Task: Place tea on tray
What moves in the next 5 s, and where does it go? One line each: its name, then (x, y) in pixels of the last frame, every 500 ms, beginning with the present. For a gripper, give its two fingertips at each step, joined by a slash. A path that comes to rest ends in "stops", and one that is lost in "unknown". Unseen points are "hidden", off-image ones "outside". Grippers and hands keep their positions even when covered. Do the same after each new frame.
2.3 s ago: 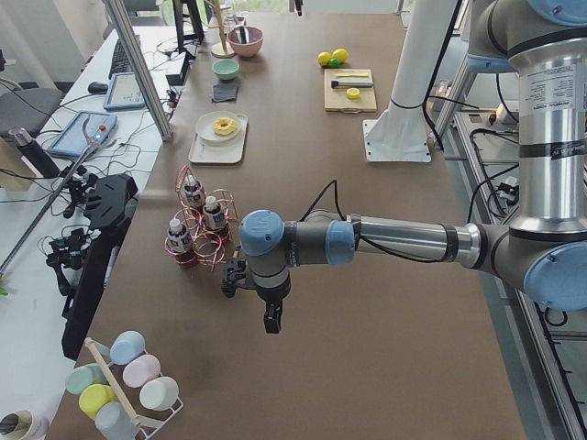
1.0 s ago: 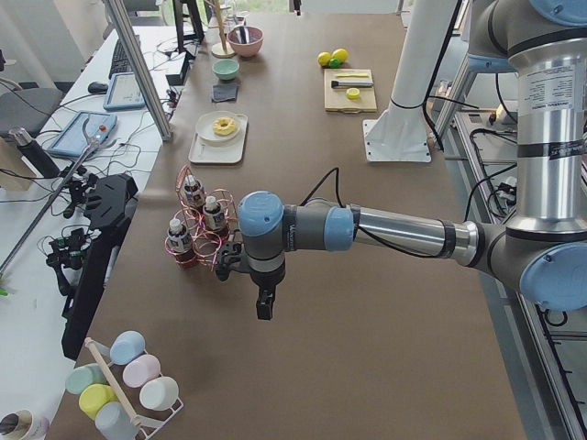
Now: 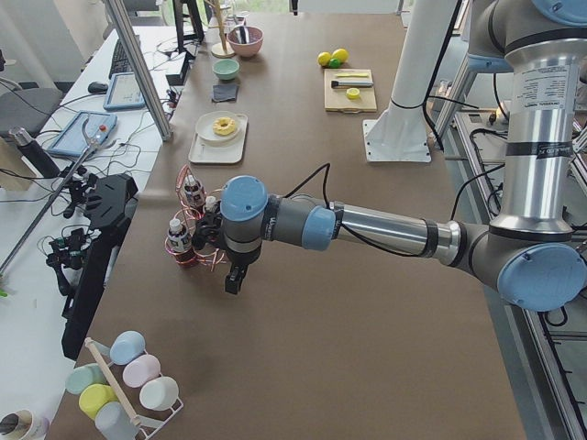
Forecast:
tea bottle with white cap: (215, 218) (215, 218) (215, 218) (215, 218) (215, 218) (215, 218) (215, 218) (215, 218) (213, 213) (211, 205) (210, 184)
robot's left gripper: (238, 290)/(250, 259) (217, 265)/(233, 236) (216, 234)/(229, 208) (212, 216)/(223, 193) (208, 212)/(218, 191) (209, 212)/(219, 191) (207, 211)/(217, 191) (207, 211)/(214, 195) (208, 204)/(212, 196) (204, 192)/(208, 185) (196, 164)/(201, 156)
robot's right gripper: (297, 18)/(297, 9) (288, 18)/(285, 9) (281, 21)/(276, 12) stops

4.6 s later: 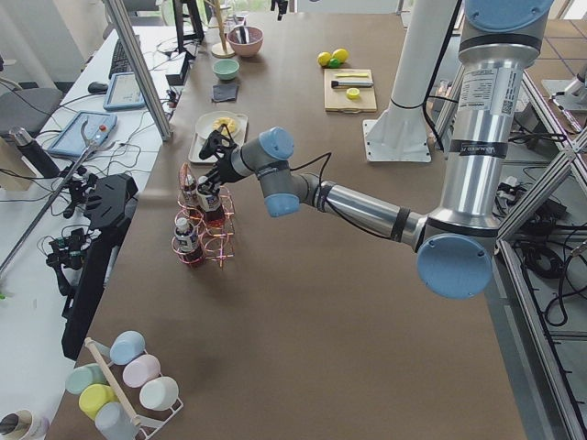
tea bottle with white cap: (211, 203) (209, 177) (234, 158) (261, 140) (277, 128) (280, 123) (283, 118) (282, 123) (281, 126) stops
robot's left gripper: (201, 188)/(205, 180) (197, 155)/(202, 147) (218, 136)/(223, 128) (247, 119)/(251, 113) (277, 109)/(280, 104) (281, 106)/(283, 101) (279, 102)/(282, 97) (278, 106)/(281, 102) (278, 107)/(281, 102) (277, 103)/(285, 90) (263, 114)/(272, 97)
robot's right gripper: (280, 23)/(273, 14) (280, 23)/(273, 14) (279, 21)/(273, 12) (274, 17)/(266, 9) (271, 24)/(262, 17) (270, 32)/(261, 25) (270, 33)/(261, 26) (270, 34)/(261, 27) (270, 34)/(261, 27) (268, 36)/(258, 29) (263, 47)/(254, 40)

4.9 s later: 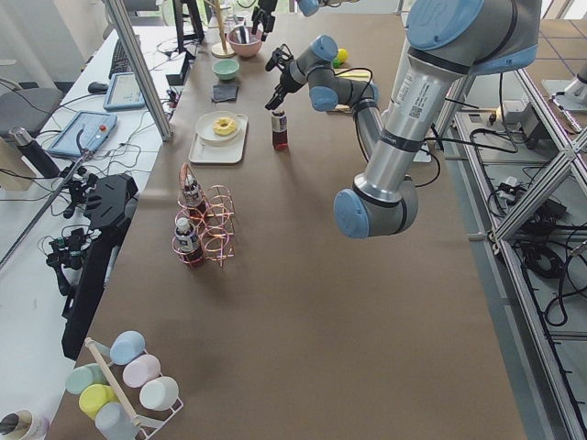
tea bottle with white cap: (280, 129) (280, 129) (280, 129) (280, 129) (280, 129) (280, 129) (280, 129) (280, 129) (275, 126) (258, 117) (242, 118)
robot's left gripper: (267, 109)/(276, 93) (246, 153)/(257, 135) (240, 209)/(255, 190) (245, 243)/(261, 222) (249, 270)/(262, 244) (247, 297)/(255, 269) (245, 298)/(254, 269) (244, 297)/(253, 268) (244, 297)/(253, 268) (249, 298)/(256, 269) (258, 305)/(261, 274)
robot's right gripper: (263, 43)/(255, 36) (268, 66)/(259, 60) (282, 90)/(272, 81) (286, 104)/(277, 93) (284, 106)/(276, 95) (278, 109)/(271, 98) (275, 115)/(268, 106) (273, 114)/(270, 109) (270, 109)/(267, 105) (250, 96)/(248, 92) (226, 99)/(225, 95)

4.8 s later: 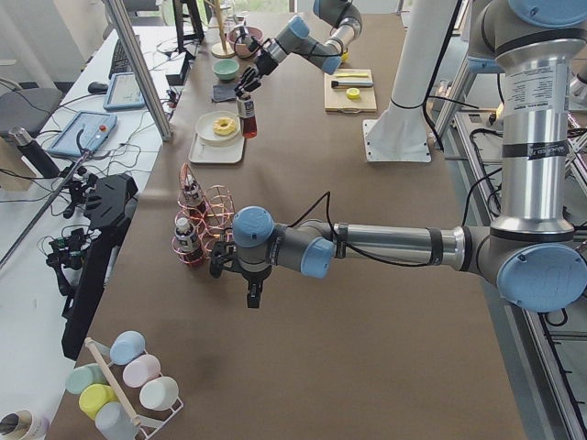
tea bottle with white cap: (247, 115) (236, 121) (225, 127) (217, 131) stops
robot's left gripper: (256, 302)/(260, 272) (258, 308)/(261, 276) (257, 308)/(260, 277) (254, 306)/(257, 275) (254, 307)/(258, 275) (254, 306)/(258, 274) (255, 304)/(259, 272) (255, 302)/(258, 270) (253, 300)/(257, 269) (253, 301)/(258, 270) (265, 313)/(270, 282)
robot's right gripper: (237, 96)/(235, 92) (215, 104)/(214, 100) (204, 111)/(203, 107) (203, 115)/(203, 110) (204, 116)/(204, 110) (206, 113)/(205, 101) (225, 95)/(225, 88) (253, 58)/(257, 51) (277, 31)/(278, 21) (294, 13)/(293, 4) (298, 11)/(298, 1)

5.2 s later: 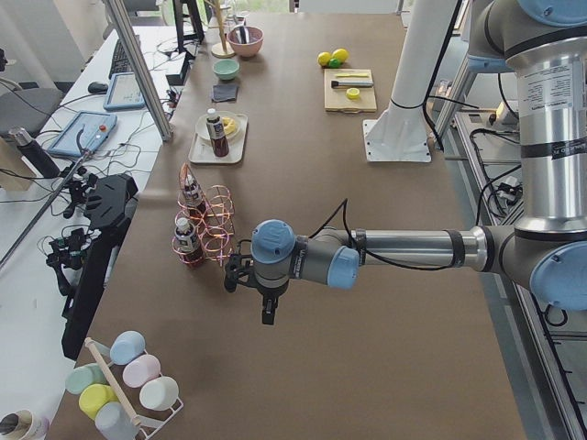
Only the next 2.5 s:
robot's left gripper: (271, 319)/(276, 287) (286, 336)/(287, 303) (289, 346)/(289, 312) stops

